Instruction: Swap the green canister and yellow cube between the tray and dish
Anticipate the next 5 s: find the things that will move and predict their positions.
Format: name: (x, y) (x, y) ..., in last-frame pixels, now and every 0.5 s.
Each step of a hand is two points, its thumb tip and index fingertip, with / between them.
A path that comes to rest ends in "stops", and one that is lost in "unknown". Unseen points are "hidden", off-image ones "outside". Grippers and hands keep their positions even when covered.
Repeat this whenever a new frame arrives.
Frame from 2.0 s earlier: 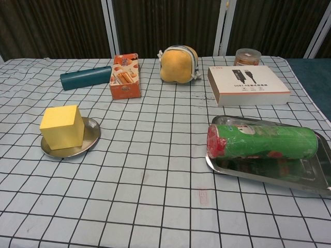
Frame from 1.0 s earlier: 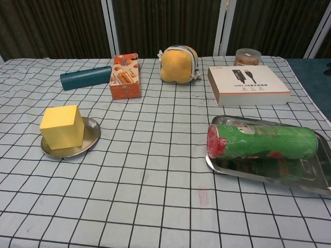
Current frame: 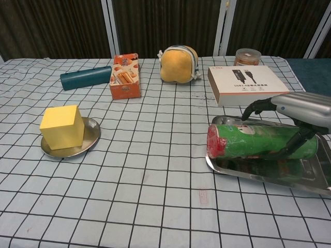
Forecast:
green canister: (262, 142) (264, 137) (235, 106) (191, 98) (163, 108) (153, 113) stops
rectangular metal tray: (277, 154) (277, 156) (276, 161) stops
left robot hand: outside outside outside outside outside outside outside outside (37, 128)/(65, 83) (70, 136)/(96, 96) (70, 140)/(92, 103)
right robot hand: (262, 157)/(243, 119) (257, 153)/(248, 120) (226, 120)/(223, 87) (186, 112)/(180, 78) (167, 116)/(153, 77) (181, 112)/(161, 61) outside outside outside outside outside

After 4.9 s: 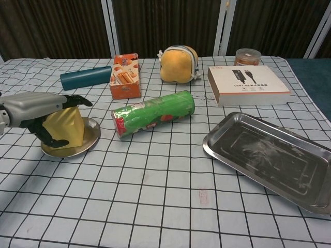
green canister: (154, 113) (154, 113) (154, 113) (154, 113) (154, 113) (154, 113) (154, 113) (154, 113) (152, 110) (150, 107) (149, 108)
yellow cube: (63, 127) (65, 120) (84, 127) (129, 158) (157, 167) (167, 174) stops
left robot hand: (68, 142)/(92, 105) (77, 129)/(96, 97) (100, 136)/(119, 103) (147, 172)/(171, 133) (167, 185)/(199, 129) (152, 182)/(187, 126) (144, 111)/(171, 62) (161, 137)/(185, 96) (159, 138)/(177, 100) (145, 128)/(161, 90) (139, 126)/(153, 90)

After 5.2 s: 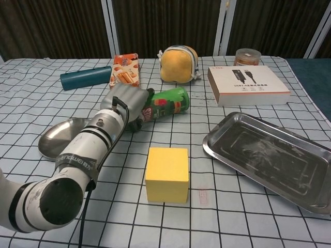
green canister: (149, 109) (139, 86) (88, 102) (65, 127) (58, 131) (57, 136) stops
left robot hand: (139, 127)/(153, 92) (129, 103)/(141, 67) (79, 118)/(92, 83) (56, 143)/(74, 107) (39, 143)/(60, 102) (3, 128)/(27, 83) outside outside outside outside outside
right robot hand: outside outside outside outside outside outside outside (255, 139)/(218, 59) (211, 166)/(179, 92) (185, 193)/(159, 126) (171, 197)/(151, 143)

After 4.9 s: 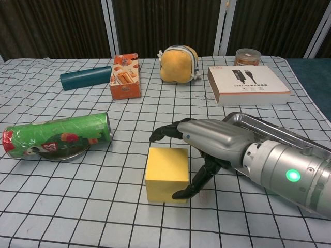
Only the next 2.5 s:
yellow cube: (167, 175) (171, 177) (214, 132) (274, 134) (282, 144) (281, 146)
right robot hand: (173, 197)/(151, 141) (162, 196)/(151, 153) (204, 148)/(196, 107) (265, 149)/(255, 109) (296, 150)/(275, 89) outside

